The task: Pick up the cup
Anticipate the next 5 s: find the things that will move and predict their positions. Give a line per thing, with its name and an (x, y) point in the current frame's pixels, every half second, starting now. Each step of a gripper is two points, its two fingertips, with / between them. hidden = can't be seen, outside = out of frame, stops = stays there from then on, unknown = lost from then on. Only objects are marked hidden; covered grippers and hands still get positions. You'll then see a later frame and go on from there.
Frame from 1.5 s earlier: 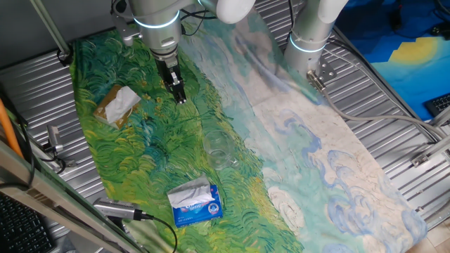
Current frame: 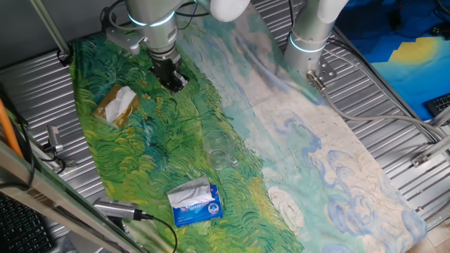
gripper: (174, 93)/(174, 93) (176, 98)/(176, 98) (200, 119)/(191, 114) (214, 132)/(198, 123) (226, 143)/(199, 128) (230, 145)/(203, 129) (234, 147)/(208, 131) (234, 150)/(208, 134) stops

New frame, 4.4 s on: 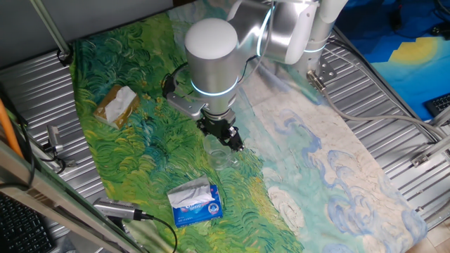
clear glass mug: (220, 150) (220, 150) (220, 150) (220, 150) (220, 149) (217, 142) (206, 121) (199, 107) (195, 98) (197, 92) (198, 90)
gripper: (234, 150)/(208, 134) (233, 151)/(207, 134) (233, 152)/(207, 136) (232, 152)/(207, 135) (232, 152)/(208, 136) (230, 145)/(206, 129) (221, 124)/(197, 108) (211, 103)/(186, 88) (209, 95)/(183, 80) (210, 88)/(184, 72) (211, 85)/(185, 70)

